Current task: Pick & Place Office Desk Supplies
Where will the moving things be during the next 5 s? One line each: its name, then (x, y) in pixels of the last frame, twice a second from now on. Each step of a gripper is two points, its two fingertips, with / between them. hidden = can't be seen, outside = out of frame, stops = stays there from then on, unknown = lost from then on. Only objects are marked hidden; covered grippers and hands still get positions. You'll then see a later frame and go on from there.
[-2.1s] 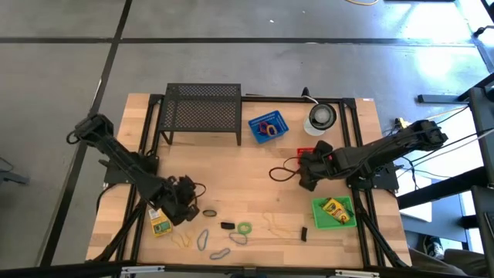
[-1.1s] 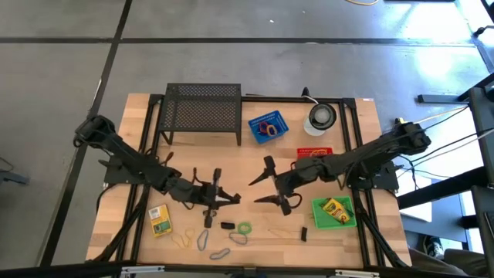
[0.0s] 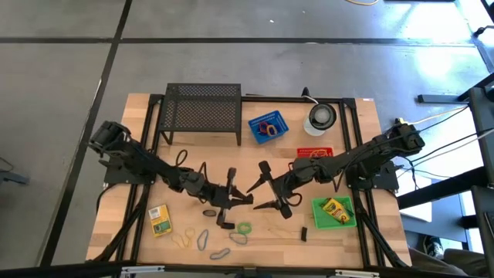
black rectangular eraser: (250, 198) (251, 198) (252, 198) (252, 187) hidden hidden hidden hidden hidden hidden hidden
dark oval eraser: (210, 213) (210, 213) (210, 213) (210, 213) (210, 213) (210, 213) (210, 213) hidden hidden hidden (231, 196)
robot's left gripper: (253, 202)/(253, 202) (255, 200)/(255, 200) (254, 201)/(254, 201) (256, 193)/(255, 200) (244, 159)/(249, 168) (248, 166)/(252, 176) (245, 182)/(247, 191) (219, 211)/(219, 220) (209, 208)/(209, 217) (212, 215)/(212, 216) (230, 191)/(230, 191)
robot's right gripper: (253, 208)/(246, 193) (253, 208)/(247, 194) (250, 202)/(249, 199) (250, 190)/(250, 190) (284, 164)/(285, 163) (311, 158)/(311, 157) (311, 162)/(316, 159) (306, 162)/(317, 154) (306, 164)/(316, 156) (304, 162)/(314, 154) (283, 155)/(291, 145)

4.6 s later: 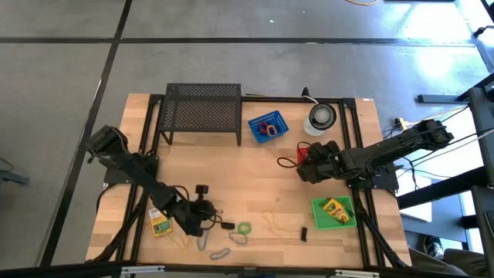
dark oval eraser: (215, 212) (237, 190) (246, 185) (252, 183) (255, 182) (255, 181) (263, 176) (294, 153) hidden hidden hidden
robot's left gripper: (216, 211)/(216, 212) (237, 188)/(237, 189) (250, 183)/(250, 183) (252, 183)/(252, 183) (255, 181)/(256, 182) (256, 182)/(256, 182) (255, 181)/(256, 185) (253, 182)/(254, 191) (247, 185)/(248, 194) (228, 208)/(227, 217) (227, 211)/(226, 221)
robot's right gripper: (301, 159)/(311, 151) (276, 156)/(284, 145) (256, 182)/(259, 166) (255, 191)/(254, 175) (254, 193)/(253, 176) (253, 187)/(253, 178) (253, 184)/(253, 184) (287, 171)/(287, 170) (309, 164)/(310, 163) (308, 165)/(312, 161) (304, 167)/(313, 158)

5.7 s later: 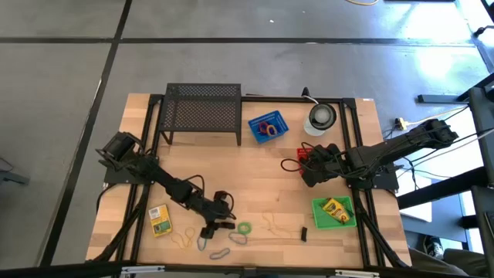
black rectangular eraser: (228, 225) (235, 211) (243, 196) (249, 187) (253, 185) (257, 183) (258, 182) (258, 177) (289, 151) hidden hidden
robot's left gripper: (230, 219)/(226, 229) (224, 229)/(224, 229) (240, 199)/(240, 199) (255, 186)/(255, 186) (261, 186)/(261, 186) (261, 185)/(261, 185) (260, 185)/(261, 185) (260, 181)/(260, 185) (255, 168)/(258, 178) stops
robot's right gripper: (303, 167)/(312, 158) (302, 166)/(311, 157) (286, 167)/(291, 156) (268, 183)/(267, 169) (250, 188)/(250, 174) (248, 189)/(247, 176) (248, 184)/(248, 180) (248, 181)/(248, 181) (278, 165)/(278, 165) (308, 157)/(308, 157) (308, 160)/(309, 159)

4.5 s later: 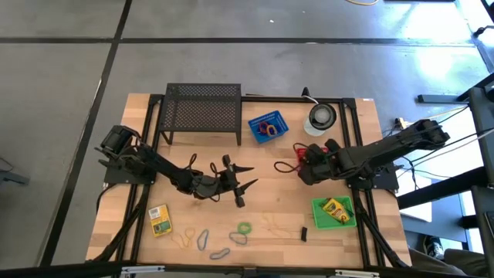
robot's left gripper: (255, 169)/(258, 179) (255, 169)/(258, 179) (255, 169)/(258, 179) (248, 175)/(250, 184) (196, 217)/(196, 226) (176, 234)/(179, 241) (167, 238)/(170, 245) (165, 240)/(167, 247) (161, 235)/(163, 242) (161, 230)/(162, 237) (163, 232)/(164, 232)
robot's right gripper: (308, 157)/(308, 157) (308, 160)/(309, 159) (305, 164)/(312, 156) (301, 164)/(309, 154) (301, 163)/(309, 153) (296, 155)/(304, 145) (292, 152)/(299, 142) stops

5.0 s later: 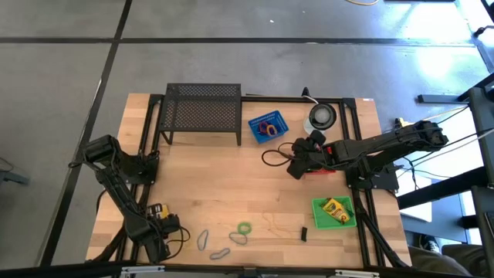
yellow crayon box: (161, 219) (186, 216) (227, 198) (249, 184) (255, 185) (257, 186) (266, 180) (298, 201) (313, 206) (323, 207) (330, 207)
robot's left gripper: (163, 232)/(164, 232) (185, 223)/(185, 223) (215, 200)/(215, 200) (236, 184)/(236, 184) (244, 183)/(245, 183) (245, 185)/(245, 185) (244, 184)/(247, 193) (244, 191)/(247, 200) (242, 196)/(244, 205) stops
robot's right gripper: (289, 155)/(296, 145) (285, 150)/(293, 140) (266, 187)/(264, 173) (254, 192)/(252, 177) (251, 186)/(251, 173) (252, 188)/(252, 186) (264, 184)/(264, 181) (303, 208)/(303, 206) (329, 218)/(329, 216) (335, 211)/(336, 209) (334, 212)/(336, 207)

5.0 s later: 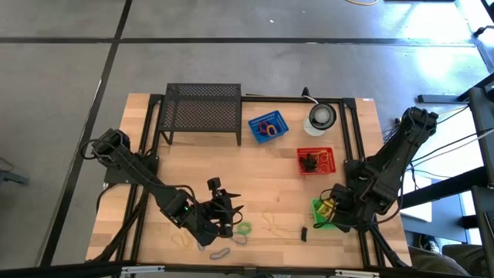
tan rubber band: (189, 236) (189, 236) hidden hidden hidden hidden hidden hidden hidden (216, 212) (237, 195)
robot's left gripper: (241, 195)/(243, 205) (239, 207)/(240, 217) (199, 238)/(201, 248) (193, 237)/(194, 248) (187, 240)/(189, 250) (194, 236)/(195, 246) (184, 241)/(185, 251) (186, 239)/(186, 245) (193, 235)/(193, 235) (217, 208)/(217, 208) (235, 192)/(235, 192)
robot's right gripper: (334, 212)/(336, 207) (332, 212)/(335, 205) (331, 213)/(334, 207) (328, 211)/(330, 204) (324, 207)/(326, 200) (322, 205)/(325, 198) (322, 205)/(324, 197) (321, 203)/(323, 196) (319, 201)/(321, 194) (311, 191)/(314, 184) (297, 189)/(299, 181)

